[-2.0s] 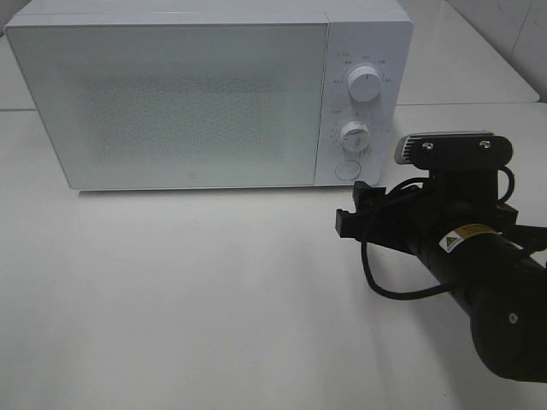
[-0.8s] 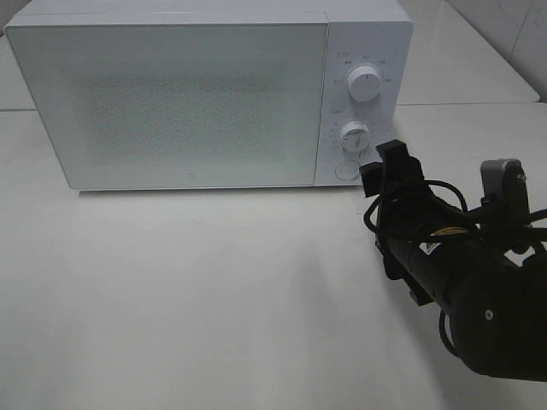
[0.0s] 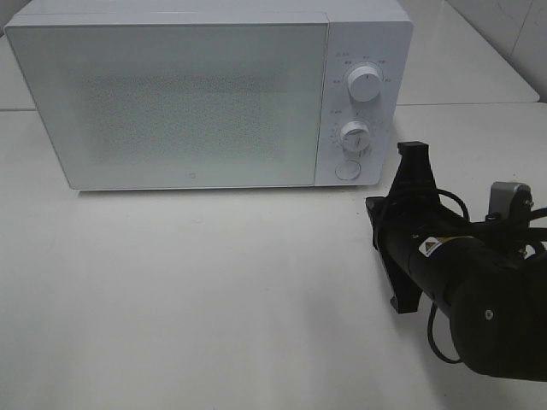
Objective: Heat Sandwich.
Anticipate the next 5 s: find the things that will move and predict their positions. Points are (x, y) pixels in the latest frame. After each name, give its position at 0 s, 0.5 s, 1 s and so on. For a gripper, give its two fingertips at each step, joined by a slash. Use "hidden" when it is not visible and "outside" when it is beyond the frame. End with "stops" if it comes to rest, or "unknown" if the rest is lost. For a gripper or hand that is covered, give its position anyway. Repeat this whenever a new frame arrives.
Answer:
white microwave door: (178, 106) (178, 106) (178, 106) (178, 106) (178, 106) (167, 121) (140, 159) (120, 184) (109, 191) (101, 196) (101, 196)
right gripper: (369, 202)/(370, 208) (362, 193)/(362, 199) (354, 178)/(354, 184) (348, 169)/(348, 174) (347, 168)/(347, 173) (345, 168)/(345, 173) (344, 168)/(344, 173) (343, 170)/(344, 175) (343, 174)/(344, 180) (339, 183)/(342, 188) (320, 200)/(323, 209)

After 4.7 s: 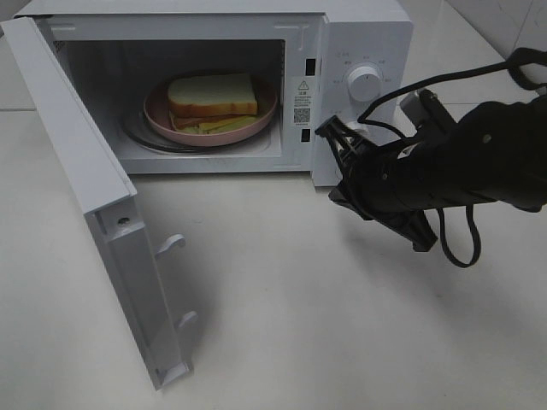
right gripper: (331, 194)/(335, 199) (311, 206)/(312, 218) (350, 278)/(358, 289) (368, 293)/(377, 303) (381, 298)/(390, 307) (395, 303)/(403, 310) (360, 250)/(369, 255) (321, 192)/(328, 197) (274, 168)/(281, 175) (241, 157)/(246, 166) (221, 145)/(223, 165)

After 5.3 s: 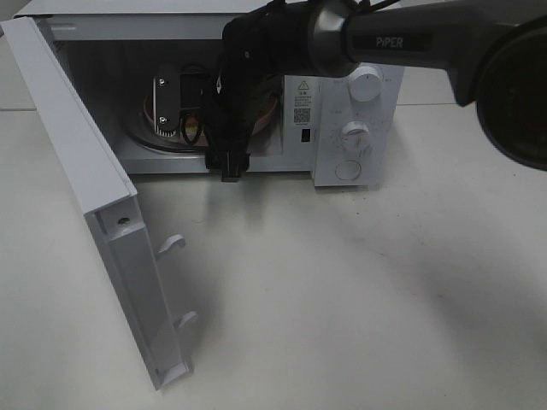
pink plate with sandwich: (210, 109) (211, 109) (212, 110) (211, 112) (205, 118) (204, 131) (230, 150) (282, 171) (355, 193) (444, 204) (523, 171)
right gripper: (212, 135)/(212, 162) (215, 134)/(215, 152) (217, 134)/(217, 143) (218, 138)/(218, 146) (225, 146)/(224, 154) (241, 162)/(239, 169) (280, 183)/(277, 191) (344, 207)/(341, 216) (433, 232)/(428, 242) (526, 244)/(521, 254) (545, 212)/(545, 220)

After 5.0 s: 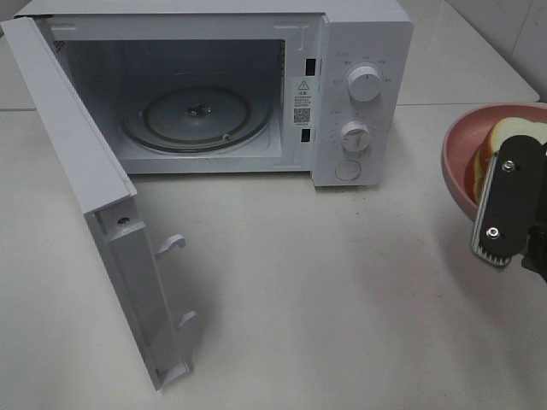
pink plate with sandwich: (528, 169) (545, 190) (545, 203) (545, 217) (545, 243) stops
right gripper: (545, 209)/(545, 218) (534, 222)/(530, 229) (532, 229)/(526, 235) (531, 237)/(524, 243) (522, 256)/(513, 264) (520, 259)/(506, 270) (523, 249)/(488, 268) (535, 231)/(498, 253) (545, 215)/(512, 238) outside outside

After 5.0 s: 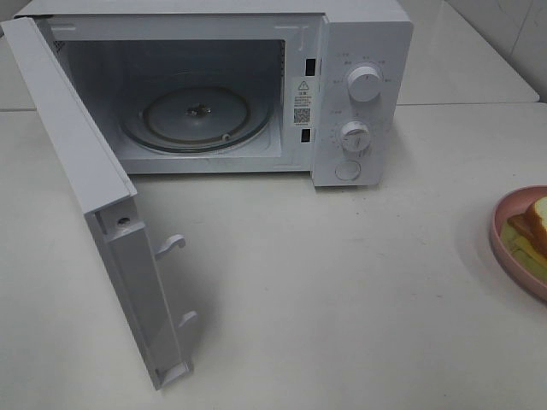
white microwave door: (101, 196) (101, 196) (101, 196) (101, 196) (101, 196) (101, 196) (101, 196) (101, 196) (101, 196) (101, 196) (111, 190)

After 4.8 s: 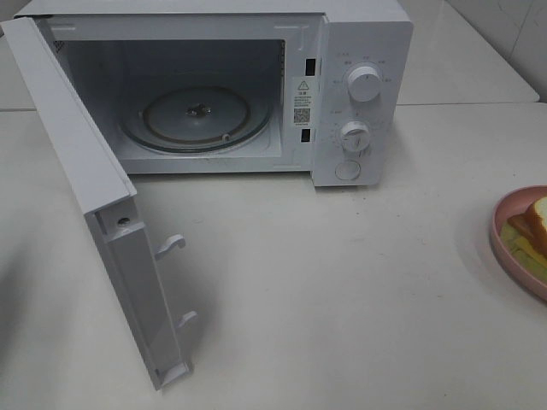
white microwave door: (101, 196) (126, 180) (153, 159) (177, 121) (178, 112) (178, 107) stops
left gripper: outside outside (106, 127)/(112, 131) (201, 101)/(208, 103) (256, 86)/(263, 88) (272, 82)/(279, 83) (281, 75)/(287, 77) (288, 67)/(295, 69) (280, 111)/(287, 114) (275, 172)/(285, 177) (138, 202)/(146, 203)

